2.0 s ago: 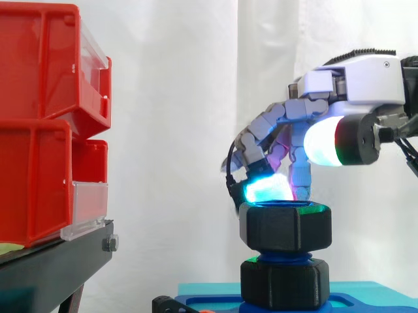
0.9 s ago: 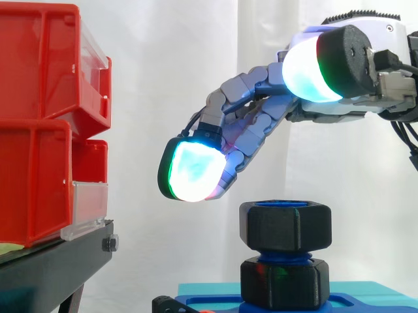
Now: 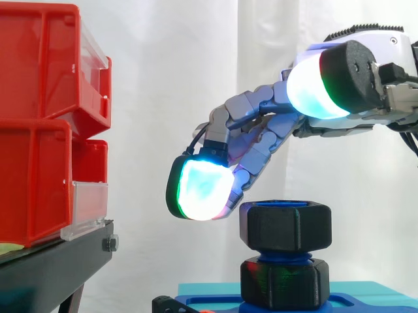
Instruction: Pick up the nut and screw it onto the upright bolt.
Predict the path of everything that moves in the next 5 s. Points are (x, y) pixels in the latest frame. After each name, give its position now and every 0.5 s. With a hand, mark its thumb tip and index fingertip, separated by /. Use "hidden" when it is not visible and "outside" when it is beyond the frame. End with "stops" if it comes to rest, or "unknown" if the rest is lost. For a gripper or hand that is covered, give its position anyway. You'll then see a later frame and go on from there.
five-fingered robot hand: (290, 88)/(198, 218) (290, 96)/(210, 222) (292, 108)/(233, 227) (296, 124)/(256, 234) (295, 93)/(278, 185) (289, 84)/(235, 185) (288, 77)/(219, 189) (288, 71)/(211, 195) (288, 74)/(208, 202) (289, 84)/(210, 210) (289, 103)/(215, 223)

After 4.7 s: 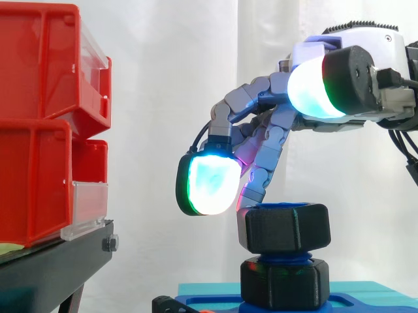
five-fingered robot hand: (290, 89)/(210, 213) (288, 112)/(218, 229) (289, 128)/(231, 238) (293, 133)/(252, 237) (292, 122)/(260, 223) (286, 91)/(244, 193) (284, 69)/(208, 196) (289, 76)/(200, 211) (290, 89)/(208, 217) (291, 106)/(231, 226) (293, 108)/(259, 215)

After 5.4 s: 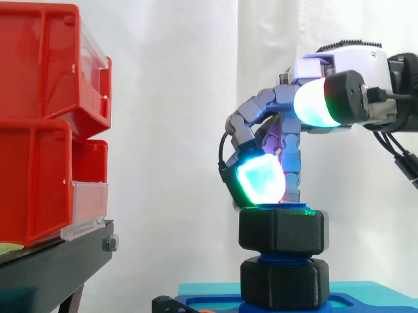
five-fingered robot hand: (296, 104)/(268, 205) (289, 57)/(231, 169) (288, 77)/(206, 199) (294, 98)/(210, 220) (299, 119)/(236, 232) (302, 129)/(266, 230) (294, 106)/(252, 205) (278, 76)/(194, 185) (283, 96)/(182, 217) (294, 117)/(198, 240) (303, 134)/(224, 247)

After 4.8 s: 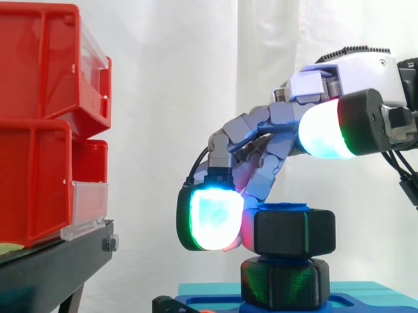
black hex nut: (289, 233) (288, 235) (284, 235) (284, 236) (284, 236) (285, 236) (287, 236) (292, 235) (285, 239) stops
five-fingered robot hand: (301, 129)/(214, 248) (305, 142)/(238, 244) (304, 149)/(257, 238) (294, 109)/(250, 201) (281, 94)/(193, 194) (294, 112)/(196, 218) (307, 129)/(203, 238) (314, 146)/(223, 237) (316, 145)/(266, 229) (308, 108)/(266, 191) (291, 92)/(195, 193)

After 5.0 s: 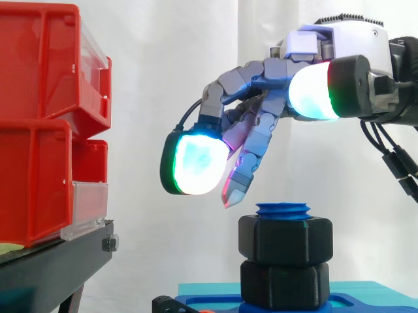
five-fingered robot hand: (291, 92)/(195, 193) (304, 105)/(195, 217) (310, 125)/(204, 228) (311, 134)/(229, 229) (313, 144)/(255, 231) (311, 138)/(274, 218) (301, 99)/(227, 191) (302, 88)/(184, 192) (309, 92)/(179, 210) (315, 112)/(200, 232) (317, 125)/(210, 239)

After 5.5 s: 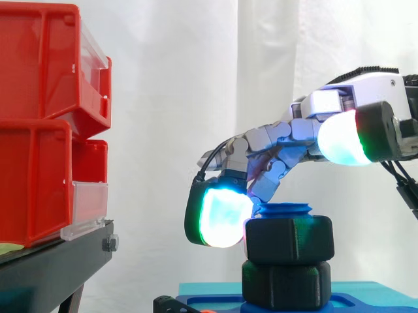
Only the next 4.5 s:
five-fingered robot hand: (320, 138)/(221, 246) (319, 127)/(247, 227) (319, 115)/(274, 208) (318, 106)/(274, 199) (319, 99)/(236, 205) (320, 96)/(206, 212) (320, 108)/(213, 222) (319, 120)/(221, 231) (324, 125)/(240, 228) (329, 135)/(269, 228)

